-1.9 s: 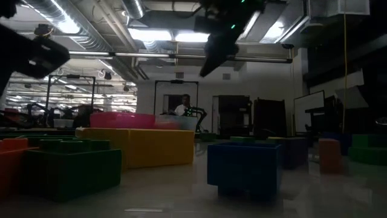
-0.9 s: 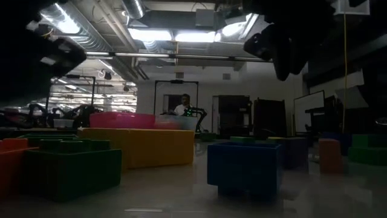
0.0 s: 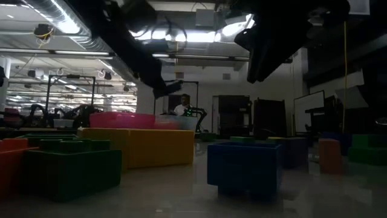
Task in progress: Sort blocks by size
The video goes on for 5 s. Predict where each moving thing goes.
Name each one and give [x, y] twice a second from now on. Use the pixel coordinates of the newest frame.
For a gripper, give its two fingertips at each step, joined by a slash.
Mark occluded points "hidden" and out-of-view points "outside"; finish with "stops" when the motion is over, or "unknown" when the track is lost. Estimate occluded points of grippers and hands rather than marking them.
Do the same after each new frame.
long dark blue block: [290, 152] [290, 152] [290, 152] [289, 152] [264, 147] [214, 130] [182, 103] [173, 112] hidden hidden hidden
long green block: [168, 89] [184, 123] stops
robot's left gripper: [167, 93]/[168, 93] [168, 109]/[172, 111] [172, 102]/[176, 104] [173, 102]/[177, 104] [168, 86]/[170, 87] [103, 81]/[95, 69] [84, 75]/[73, 61] [95, 75]/[85, 63] [120, 88]/[107, 82] [117, 116]/[98, 114] [110, 143]/[88, 145]
robot's right gripper: [258, 73]/[251, 74] [266, 72]/[249, 77] [301, 113]/[270, 119] [310, 133]/[276, 138] [296, 157]/[275, 157] [227, 130]/[221, 128] [177, 94]/[176, 92] [178, 107]/[177, 103] [197, 95]/[195, 89] [225, 78]/[223, 76] [238, 75]/[235, 77]

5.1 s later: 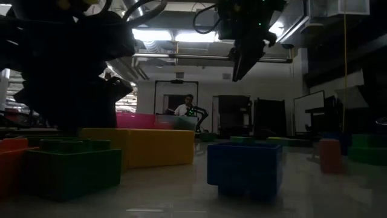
small red block: hidden hidden [142, 86] [134, 91] hidden hidden hidden hidden hidden hidden hidden
long red block: [330, 156] [330, 156] [330, 156] [322, 154] [300, 149] [279, 144] [254, 146] [231, 157] stops
upside-down blue block: [244, 170] [244, 170] [244, 170] [244, 170] [244, 170] [244, 170] [247, 172] [253, 177] stops
robot's left gripper: [112, 144]/[92, 147] [142, 115]/[135, 115] [140, 80]/[141, 82] [130, 90]/[134, 93] [131, 92]/[136, 94] [132, 91]/[137, 93] [135, 90]/[137, 88] [133, 85]/[133, 82] [149, 66]/[148, 60] [190, 47]/[181, 40] [192, 52]/[183, 45]
robot's right gripper: [239, 73]/[236, 76] [267, 41]/[255, 51] [310, 44]/[284, 56] [366, 77]/[324, 85] [351, 130]/[316, 127] [330, 154]/[303, 148] [215, 104]/[214, 104] [213, 101]/[212, 102] [222, 87]/[220, 100] [240, 60]/[235, 83] [243, 48]/[225, 77]

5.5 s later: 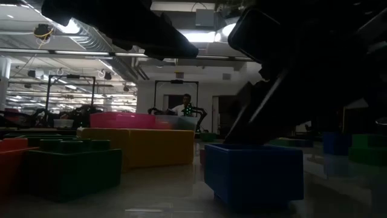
long red block: [231, 157] [212, 154] [195, 145] [197, 143] [198, 142] [198, 142] [198, 142] [199, 141] [174, 115] [173, 108] [178, 109]
robot's left gripper: [193, 53]/[184, 45] [193, 52]/[184, 45] [195, 48]/[189, 45] [172, 38]/[168, 37] [171, 47]/[168, 47] [170, 52]/[166, 52] [166, 57]/[162, 58] [166, 57]/[162, 58] [166, 56]/[165, 57] [166, 60]/[166, 62] [166, 64]/[167, 66]
robot's right gripper: [242, 122]/[220, 140] [196, 144]/[193, 149] [183, 138]/[186, 141] [194, 117]/[200, 118] [191, 114]/[198, 118] [188, 111]/[200, 118] [191, 134]/[205, 138] [194, 142]/[205, 143] [175, 115]/[177, 115] [176, 97]/[179, 97] [179, 108]/[182, 108]

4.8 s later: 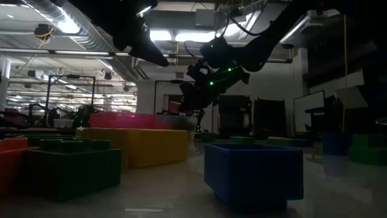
yellow block: [105, 149] [105, 149] [105, 149] [105, 149] [105, 149] [105, 149] [105, 149] [107, 149] [112, 149] [117, 149] [122, 149]
yellow block: [156, 148] [156, 148] [156, 148] [156, 148] [156, 148] [156, 148] [156, 148] [158, 148] [163, 148] [167, 148] [171, 148]
robot's left gripper: [166, 63]/[167, 65] [165, 66]/[166, 66] [155, 57]/[150, 51] [146, 55]/[138, 47] [110, 84]/[88, 78] [117, 98]/[90, 96] [106, 118]/[72, 120] [106, 131]/[71, 136] [122, 125]/[87, 131] [134, 125]/[90, 134] [139, 130]/[100, 135]
robot's right gripper: [179, 107]/[182, 107] [180, 109]/[184, 109] [178, 108]/[185, 109] [178, 98]/[184, 98] [198, 85]/[201, 87] [238, 77]/[237, 80] [246, 72]/[242, 76] [263, 45]/[258, 52] [265, 23]/[261, 31] [286, 71]/[280, 77] [306, 108]/[298, 116]

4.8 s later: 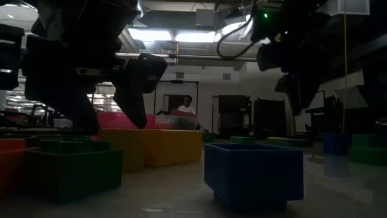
yellow block: [120, 150] [126, 149] [131, 148] [172, 79] hidden hidden hidden hidden hidden hidden hidden
small blue block: [337, 144] [337, 144] [337, 144] [337, 144] [337, 144] [337, 144] [333, 144] [323, 144] [313, 144] [299, 140] [177, 101]
robot's left gripper: [137, 126]/[94, 131] [135, 149]/[95, 155] [128, 148]/[105, 151] [170, 51]/[157, 46] [181, 81]/[182, 82] [157, 101]/[160, 103] [155, 102]/[159, 104] [150, 94]/[152, 95] [145, 96]/[148, 97] [146, 97]/[149, 97] [140, 84]/[141, 82]
robot's right gripper: [305, 101]/[297, 109] [314, 110]/[303, 116] [346, 116]/[329, 119] [355, 135]/[336, 135] [346, 138]/[329, 138] [339, 136]/[322, 136] [338, 142]/[322, 142] [302, 134]/[295, 135] [305, 134]/[292, 135] [295, 139]/[289, 138] [175, 89]/[177, 89]

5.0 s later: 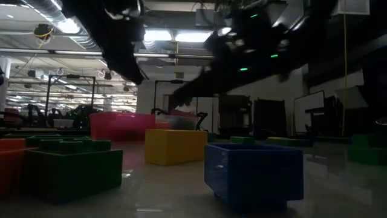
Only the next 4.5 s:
small blue block: [177, 101] [138, 96] [133, 93] hidden hidden hidden hidden hidden hidden hidden
robot's left gripper: [140, 84]/[141, 82] [117, 68]/[117, 63] [103, 62]/[99, 53] [96, 61]/[82, 50] [67, 82]/[26, 73] [107, 82]/[80, 65] [133, 80]/[105, 63] [81, 107]/[5, 99] [72, 119]/outside [66, 155]/outside
robot's right gripper: [175, 89]/[177, 89] [127, 81]/[131, 82] [126, 83]/[133, 83] [178, 59]/[180, 60] [237, 53]/[234, 57] [250, 72]/[246, 76] [250, 72]/[246, 76] [256, 71]/[252, 76] [277, 79]/[270, 88] [298, 82]/[292, 91]

